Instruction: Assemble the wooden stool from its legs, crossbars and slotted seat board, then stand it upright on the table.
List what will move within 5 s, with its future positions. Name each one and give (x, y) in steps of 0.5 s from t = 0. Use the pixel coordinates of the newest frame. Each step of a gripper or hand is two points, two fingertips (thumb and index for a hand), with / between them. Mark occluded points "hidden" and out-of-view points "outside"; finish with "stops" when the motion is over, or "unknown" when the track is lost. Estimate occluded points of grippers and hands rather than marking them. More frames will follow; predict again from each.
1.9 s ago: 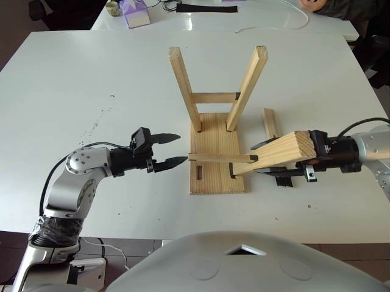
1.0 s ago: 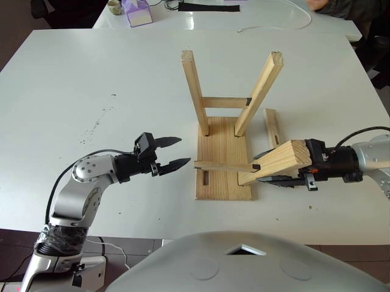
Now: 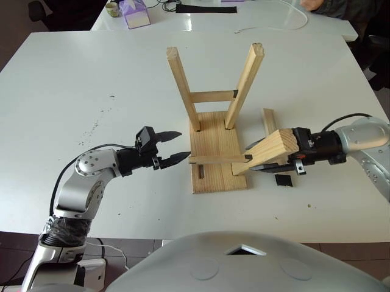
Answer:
slotted wooden seat board: (217, 151) (218, 144) (219, 137) stops
wooden stool leg: (275, 146) (275, 146) (275, 146) (275, 146) (278, 147) (289, 123) (330, 7) (295, 10) (266, 15) (255, 25) (241, 31)
wooden stool leg: (266, 153) (267, 142) (268, 131) stops
wooden stool leg: (184, 89) (186, 83) (188, 77) stops
wooden stool leg: (244, 86) (245, 80) (246, 73) stops
wooden crossbar: (214, 96) (215, 89) (216, 82) stops
wooden crossbar: (220, 159) (222, 150) (225, 140) stops
left gripper: (182, 133)/(191, 152) (179, 133)/(189, 151) (176, 133)/(187, 150) (168, 136)/(180, 152) (168, 132)/(180, 148) (118, 85)/(139, 89) (149, 0)/(179, 12) (193, 0)/(222, 6) (231, 0)/(257, 1) (239, 0)/(262, 5) (240, 5)/(257, 35)
right gripper: (245, 148)/(249, 169) (261, 146)/(259, 167) (276, 144)/(269, 165) (291, 149)/(267, 158) (292, 156)/(271, 162) (303, 133)/(285, 137) (344, 17)/(318, 25) (316, 22)/(302, 46) (293, 28)/(288, 65) (288, 40)/(282, 79) (279, 40)/(276, 81)
person's hand: (302, 2)/(302, 7) (306, 2)/(305, 6) (310, 1)/(308, 5) (302, 1)/(301, 4) (307, 1)/(305, 3) (302, 1)/(304, 4) (298, 1)/(301, 4) outside outside (310, 1)/(311, 4) outside

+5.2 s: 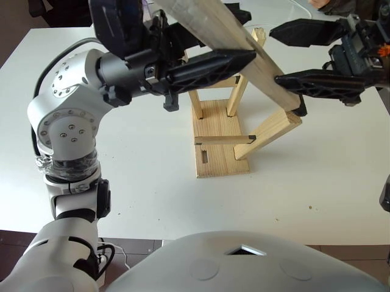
slotted wooden seat board: (219, 137) (219, 137) (219, 137) (219, 137) (218, 137) (216, 137) (214, 139) (213, 140) (219, 135) (225, 127) (229, 123)
wooden stool leg: (232, 41) (165, 68) (133, 106) (165, 134) (173, 144) (165, 135) (164, 141) (167, 144) (182, 134) (196, 124) (204, 119)
wooden stool leg: (268, 131) (268, 131) (268, 131) (267, 132) (264, 133) (260, 135) (257, 139) (255, 141) (264, 132) (273, 120) (278, 110)
wooden stool leg: (188, 77) (188, 77) (188, 77) (187, 76) (188, 76) (190, 74) (188, 76) (188, 76) (194, 73) (196, 68) (197, 64)
wooden stool leg: (246, 73) (246, 73) (246, 73) (245, 73) (246, 73) (248, 75) (247, 77) (247, 78) (251, 73) (252, 64) (251, 58)
wooden crossbar: (216, 82) (216, 82) (216, 82) (216, 82) (216, 82) (218, 82) (217, 84) (217, 85) (222, 81) (223, 74) (223, 68)
wooden crossbar: (225, 140) (225, 140) (225, 140) (223, 140) (221, 139) (218, 139) (214, 142) (213, 143) (222, 137) (231, 127) (238, 120)
left gripper: (251, 16)/(257, 54) (183, 51)/(190, 80) (146, 95)/(154, 116) (173, 123)/(179, 142) (181, 132)/(186, 152) (175, 125)/(179, 144) (175, 131)/(177, 150) (179, 134)/(179, 155) (191, 127)/(192, 145) (204, 118)/(206, 135) (211, 113)/(215, 129)
right gripper: (269, 33)/(274, 79) (321, 53)/(316, 85) (349, 76)/(335, 98) (327, 84)/(314, 107) (319, 86)/(307, 110) (318, 92)/(304, 116) (316, 94)/(302, 118) (316, 94)/(300, 117) (321, 82)/(300, 104) (348, 47)/(331, 58) (300, 58)/(289, 63)
person's hand: (310, 1)/(312, 5) (315, 1)/(316, 5) (315, 1)/(315, 4) (308, 1)/(307, 3) (304, 1)/(302, 2) (303, 0)/(301, 2) outside outside outside (302, 0)/(299, 3) outside

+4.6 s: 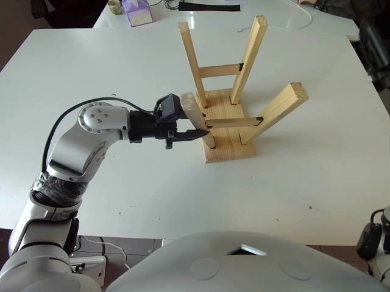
slotted wooden seat board: (226, 125) (230, 122) (233, 120) (232, 118) (226, 118) (224, 116) (223, 117) (218, 122) (213, 128) (210, 128) (211, 131)
wooden stool leg: (198, 122) (205, 119) (211, 116) (209, 116) (204, 114) (203, 113) (206, 115) (217, 125) (223, 133) (216, 131) (225, 136)
wooden stool leg: (274, 114) (279, 109) (282, 106) (281, 103) (273, 103) (271, 100) (270, 98) (268, 95) (265, 94) stops
wooden stool leg: (194, 66) (198, 63) (202, 62) (199, 61) (192, 60) (190, 59) (185, 62) (172, 75) (161, 88) (159, 87) (160, 95)
wooden stool leg: (249, 60) (251, 58) (254, 56) (252, 54) (245, 53) (242, 52) (236, 51) (218, 56) (204, 61) (203, 60) (200, 64)
wooden crossbar: (221, 71) (224, 68) (227, 66) (225, 64) (218, 63) (216, 63) (210, 64) (197, 74) (186, 83) (184, 81) (184, 86)
wooden crossbar: (233, 122) (239, 119) (243, 117) (242, 116) (236, 115) (234, 113) (236, 112) (241, 114) (244, 115) (240, 113) (246, 115)
left gripper: (206, 115)/(210, 132) (212, 112)/(216, 129) (216, 110)/(221, 126) (216, 109)/(221, 126) (209, 109)/(214, 125) (209, 108)/(214, 124) (212, 109)/(217, 126) (226, 117)/(233, 138) (209, 128)/(216, 151) (158, 112)/(169, 132) (169, 91)/(182, 108)
right gripper: (372, 21)/(362, 23) (281, 68)/(271, 73) (222, 98)/(216, 101) outside (299, 63)/(274, 72) (302, 63)/(278, 72) (302, 61)/(280, 71) (294, 68)/(273, 83) (290, 100)/(272, 118) (284, 133)/(269, 149) (261, 135)/(251, 153)

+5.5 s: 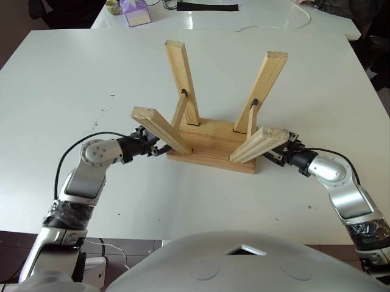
slotted wooden seat board: (213, 145) (211, 145) (211, 145) (217, 150) (223, 167) (214, 176) (212, 178) (212, 176) (217, 165) (221, 154) (235, 137)
wooden stool leg: (258, 145) (252, 145) (252, 145) (269, 124) (259, 114) (253, 121) (253, 123) (253, 123) (256, 112) (259, 101) (273, 94)
wooden stool leg: (260, 92) (258, 92) (258, 92) (251, 89) (243, 128) (241, 143) (241, 145) (241, 145) (243, 142) (246, 139) (247, 137)
wooden stool leg: (162, 130) (158, 127) (159, 126) (167, 126) (176, 120) (175, 119) (174, 120) (175, 119) (176, 109) (177, 99) (189, 82)
wooden stool leg: (183, 83) (183, 82) (183, 82) (177, 92) (184, 135) (183, 142) (183, 142) (183, 141) hidden hidden hidden
wooden crossbar: (179, 111) (177, 109) (177, 109) (177, 111) (181, 128) (180, 134) (179, 134) (180, 133) hidden hidden hidden
wooden crossbar: (253, 120) (250, 120) (250, 120) (253, 110) (248, 123) (246, 134) (246, 136) (246, 136) (247, 128) (249, 119) (249, 114)
left gripper: (163, 125)/(178, 143) (148, 134)/(159, 151) (146, 125)/(157, 142) (160, 149)/(168, 170) (157, 150)/(163, 175) (143, 148)/(148, 171) (156, 167)/(161, 189) (171, 164)/(175, 184) (171, 163)/(174, 181) (172, 162)/(174, 178) (172, 152)/(176, 165)
right gripper: (266, 130)/(255, 148) (292, 143)/(279, 160) (272, 147)/(260, 164) (280, 145)/(268, 163) (295, 141)/(283, 164) (293, 146)/(283, 170) (272, 174)/(265, 197) (263, 176)/(257, 198) (270, 174)/(265, 188) (276, 172)/(272, 179) (297, 152)/(294, 154)

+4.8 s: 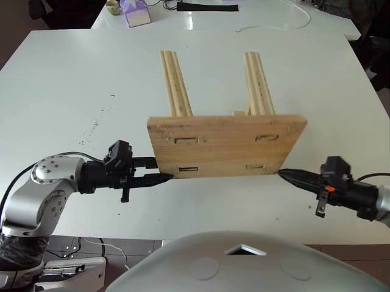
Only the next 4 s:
slotted wooden seat board: (224, 148) (251, 122) (234, 84) (208, 33) (206, 31) (203, 29) stops
wooden stool leg: (261, 94) (291, 96) hidden (223, 43) (221, 43) stops
wooden stool leg: (247, 137) hidden (262, 124) (244, 78) (242, 74) (240, 71) stops
wooden stool leg: (177, 93) (207, 65) hidden (167, 63) stops
wooden stool leg: hidden hidden (189, 128) (184, 95) (184, 92) (183, 90) stops
wooden crossbar: (249, 114) hidden hidden (232, 66) (230, 63) (228, 61) stops
left gripper: (172, 162)/(174, 176) (173, 136)/(180, 147) (171, 122)/(174, 119) (178, 80)/(182, 79) (162, 89)/(175, 89) (146, 99)/(168, 100) (142, 102)/(166, 103) (145, 101)/(168, 102) (147, 100)/(168, 102)
right gripper: (280, 170)/(277, 173) (323, 123)/(320, 127) outside outside outside (284, 102)/(276, 102) (285, 101)/(277, 102) (288, 101)/(277, 101) (289, 101)/(278, 101)

